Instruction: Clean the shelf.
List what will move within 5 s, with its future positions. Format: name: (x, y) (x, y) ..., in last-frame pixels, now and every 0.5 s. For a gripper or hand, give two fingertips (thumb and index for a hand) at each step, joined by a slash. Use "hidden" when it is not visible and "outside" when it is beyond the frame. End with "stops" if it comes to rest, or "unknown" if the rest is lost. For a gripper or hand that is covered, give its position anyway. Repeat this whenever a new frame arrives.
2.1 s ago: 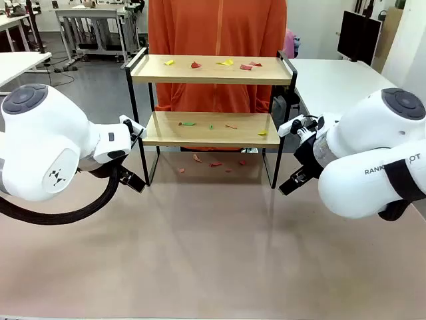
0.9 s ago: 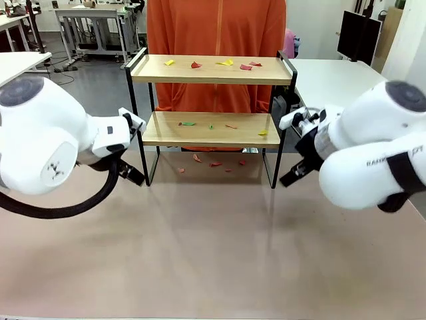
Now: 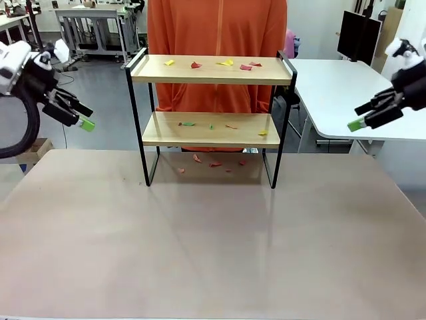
teal microfiber duster: hidden hidden hidden hidden hidden hidden hidden hidden hidden (309, 83) (318, 77)
hand on the right: outside outside outside outside outside outside outside outside outside (316, 83)/(314, 99) (328, 78)/(324, 96)
robot's left gripper: (94, 129)/(93, 115) (95, 133)/(96, 118) (90, 131)/(91, 118) (87, 131)/(92, 122) (81, 130)/(90, 118) (70, 131)/(83, 116) stops
robot's right gripper: (354, 116)/(347, 128) (356, 121)/(350, 134) (358, 123)/(355, 134) (361, 117)/(362, 129) (363, 110)/(364, 123) (359, 113)/(360, 126) (363, 112)/(363, 124) stops

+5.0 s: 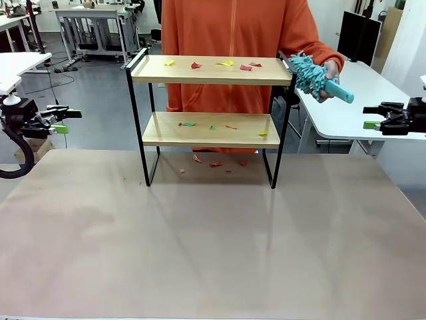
robot's right gripper: (363, 112)/(363, 125) (363, 112)/(363, 125) (372, 95)/(372, 108) (370, 60)/(359, 73) (369, 65)/(349, 77) (370, 61)/(350, 74) (367, 73)/(341, 83) (354, 92)/(328, 101) (348, 105)/(326, 111) (335, 109)/(334, 109) (338, 105)/(334, 106)

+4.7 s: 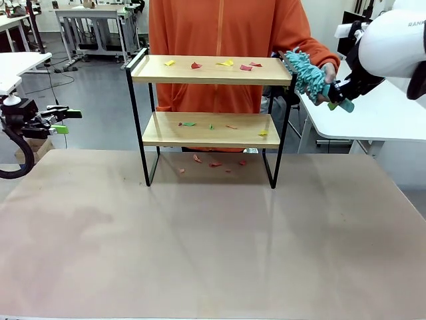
teal microfiber duster: (315, 79) (316, 81) (317, 83) (318, 85) (320, 86) (348, 92) (372, 131) (357, 181) (329, 218) (324, 219) (324, 219)
hand on the right: (328, 82)/(320, 99) (326, 83)/(321, 101) (331, 100)/(327, 115) outside outside outside outside outside outside outside outside
robot's right gripper: (337, 107)/(334, 108) (338, 106)/(334, 106) (339, 106)/(335, 107) (339, 108)/(335, 109) (339, 108)/(335, 109) (373, 103)/(368, 105) outside outside (406, 187)/(409, 190) stops

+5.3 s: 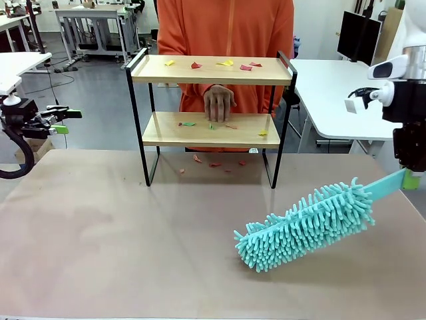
teal microfiber duster: (324, 219) (324, 219) (307, 208) (248, 174) (226, 148) (215, 145) (185, 124) (172, 111) (166, 110) (161, 113) (159, 117)
robot's right gripper: (404, 188)/(407, 190) (404, 188)/(407, 190) (397, 187)/(400, 189) (323, 169)/(322, 171) (278, 154)/(274, 154) (274, 157)/(271, 157) (216, 143)/(211, 143) (192, 133)/(187, 132) (178, 132)/(173, 131) (161, 134)/(156, 133) (162, 142)/(157, 141)

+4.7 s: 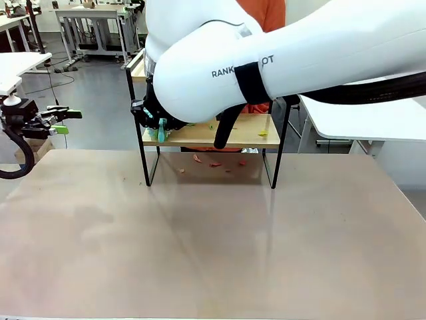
teal microfiber duster: (159, 115) (160, 119) (163, 121) (189, 125) (238, 124) (272, 123) (271, 124) (254, 122) (254, 140) (295, 174) (335, 205)
long green paper scrap: (188, 124) hidden hidden hidden hidden hidden (286, 161) stops
small green paper scrap: (211, 127) (211, 127) (211, 127) hidden hidden (280, 177) (284, 181) stops
thin red paper scrap: (231, 127) (231, 127) (231, 127) (231, 127) hidden (272, 165) stops
yellow paper scrap: (263, 133) (263, 133) (263, 133) (263, 133) hidden (266, 169) stops
robot's right gripper: (161, 137)/(156, 136) (162, 142)/(157, 141) (164, 144)/(159, 143) (188, 149)/(184, 148) (239, 148)/(234, 148) (280, 153)/(275, 152) (278, 154)/(273, 154) (272, 148)/(267, 148) (298, 158)/(294, 160) (358, 190)/(357, 192) (423, 191)/(423, 194)

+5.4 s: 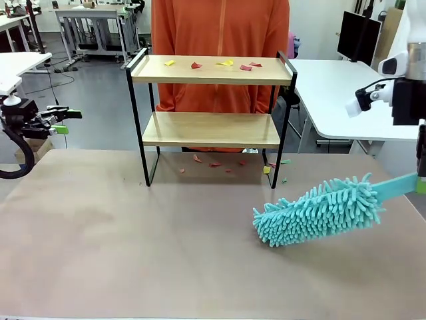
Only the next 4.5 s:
teal microfiber duster: (335, 207) (335, 207) (335, 207) (335, 207) (335, 207) (334, 206) (317, 170) (254, 75) (202, 25) (186, 22)
hand on the right: outside outside outside (230, 44)/(226, 53) (230, 48)/(226, 58) (231, 48)/(226, 58) (230, 42)/(228, 52) (243, 69)/(243, 76) outside outside
robot's right gripper: (423, 191)/(423, 194) (423, 191)/(423, 194) (423, 191)/(423, 194) (423, 191)/(423, 194) (423, 191)/(423, 194) (423, 191)/(423, 194) (414, 165)/(413, 168) (356, 85)/(350, 82) (213, 25)/(204, 19) (204, 35)/(195, 30)

